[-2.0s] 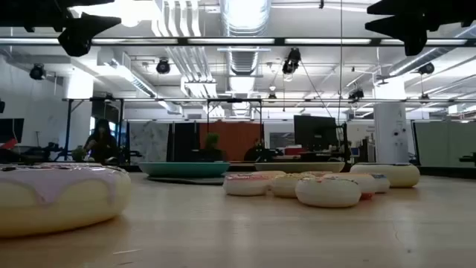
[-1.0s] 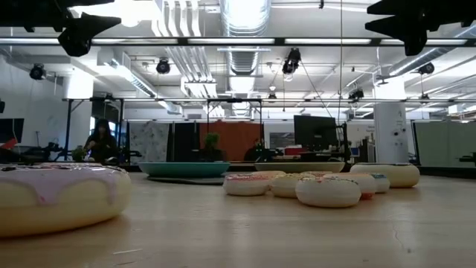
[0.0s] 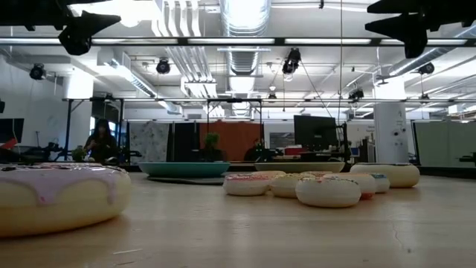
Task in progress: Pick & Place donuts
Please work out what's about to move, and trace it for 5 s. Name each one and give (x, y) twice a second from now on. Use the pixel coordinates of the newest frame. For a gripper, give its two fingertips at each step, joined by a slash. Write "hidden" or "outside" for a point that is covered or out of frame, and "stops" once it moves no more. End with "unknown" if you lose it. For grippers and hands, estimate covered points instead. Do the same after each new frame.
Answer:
large cream donut with dark topping: (385, 175) (385, 175) (385, 175) (385, 175) (385, 175) (385, 175) (385, 175) (385, 175) (385, 174) (381, 170) (361, 163)
robot's left gripper: (128, 28)/(125, 12) (129, 77)/(125, 63) (132, 84)/(128, 68) (133, 82)/(136, 71) (132, 81)/(125, 66) (113, 69)/(98, 52) (120, 61)/(109, 46) (123, 63)/(114, 49) (122, 67)/(112, 52) stops
robot's right gripper: (366, 13)/(365, 26) (361, 22)/(360, 35) (353, 37)/(352, 48) (336, 17)/(334, 25) (347, 51)/(344, 56) (379, 112)/(373, 113) (396, 145)/(383, 143) (398, 169)/(384, 162) (404, 186)/(391, 179) (388, 175)/(387, 174) (367, 146)/(367, 146)

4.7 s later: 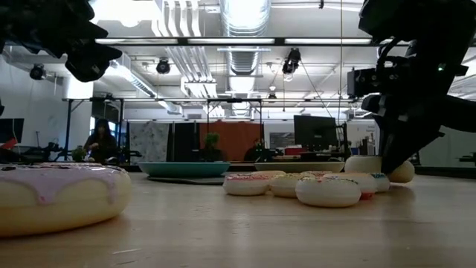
large cream donut with dark topping: (379, 169) (348, 159) (317, 150) (293, 143) (295, 150) (296, 155) (296, 155) (297, 158) (298, 161) (299, 164) (300, 165)
robot's left gripper: (121, 68)/(112, 54) (121, 68)/(112, 54) (121, 68)/(112, 53) (122, 68)/(112, 53) (122, 68)/(113, 54) (122, 67)/(113, 53) (122, 67)/(113, 53) (122, 67)/(113, 53) (122, 67)/(113, 53) (122, 67)/(113, 53) (107, 97)/(98, 84)
robot's right gripper: (383, 170)/(383, 170) (348, 126)/(348, 125) (304, 120)/(304, 120) (292, 151)/(292, 151) (293, 156)/(293, 156) (295, 157)/(295, 156) (295, 157)/(296, 156) (297, 159)/(299, 157) (296, 160)/(299, 157) (297, 153)/(300, 150) (291, 116)/(293, 115)

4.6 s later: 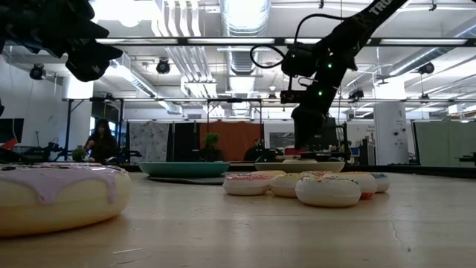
large pink-frosted donut: hidden hidden hidden hidden hidden hidden hidden hidden hidden (77, 165) (134, 128)
robot's left gripper: (122, 67)/(113, 53) (104, 100)/(95, 86) (101, 100)/(95, 91) (81, 131)/(74, 129) (65, 154)/(58, 156) (71, 159)/(67, 162) (68, 167)/(64, 169) (65, 171)/(60, 174) (66, 177)/(61, 180) (71, 172)/(70, 173) (131, 128)/(131, 128)
robot's right gripper: (296, 149)/(299, 146) (290, 99)/(292, 99) (309, 54)/(308, 57) (324, 54)/(321, 59) (324, 50)/(320, 54) stops

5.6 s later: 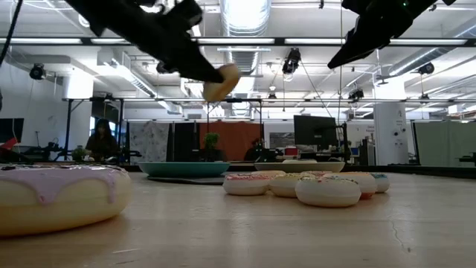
large pink-frosted donut: (222, 83) (256, 107) (270, 137) (278, 154) (275, 155) (275, 156) (276, 158) stops
robot's left gripper: (224, 82)/(224, 82) (266, 110)/(267, 110) (281, 135)/(282, 135) (280, 152)/(281, 152) (275, 152)/(276, 153) (274, 151)/(277, 152) (274, 151)/(278, 153) (274, 151)/(278, 153) (277, 136)/(281, 137) (235, 70)/(235, 66) (179, 53)/(175, 44)
robot's right gripper: (332, 63)/(329, 67) (334, 65)/(330, 68) (338, 70)/(334, 73) (345, 84)/(340, 86) (342, 79)/(338, 81) (342, 78)/(338, 81) (341, 78)/(338, 80) (341, 78)/(338, 80) (341, 78)/(338, 81) (341, 74)/(337, 77) (341, 58)/(335, 64)

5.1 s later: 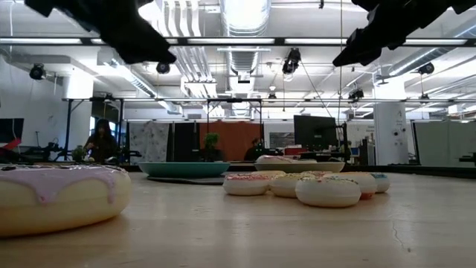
robot's left gripper: (173, 60)/(169, 50) (120, 81)/(106, 65) (32, 105)/outside (19, 139)/outside (2, 153)/outside (93, 134)/(66, 123) (95, 135)/(64, 122) outside outside (83, 151)/(52, 138) (99, 161)/(67, 147)
robot's right gripper: (342, 57)/(336, 64) (343, 82)/(334, 88) (332, 82)/(324, 88) stops

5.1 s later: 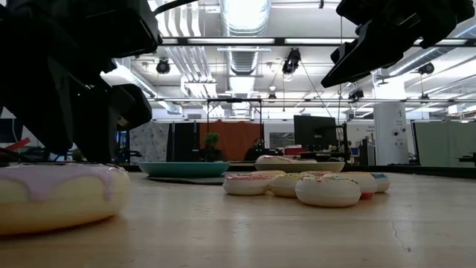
large purple-frosted donut: (54, 197) (53, 194) (53, 194) (56, 198) (55, 199) (54, 199) (53, 199) (54, 197) (56, 196) (63, 197) (70, 197)
robot's left gripper: (98, 165)/(66, 151) (98, 171)/(63, 159) (96, 170)/(60, 159) (112, 164)/(58, 143) (107, 164)/(48, 143) (106, 183)/(45, 168) (114, 191)/(59, 183) (114, 192)/(69, 186) (118, 191)/(75, 184) (114, 189)/(83, 184) (129, 176)/(102, 170)

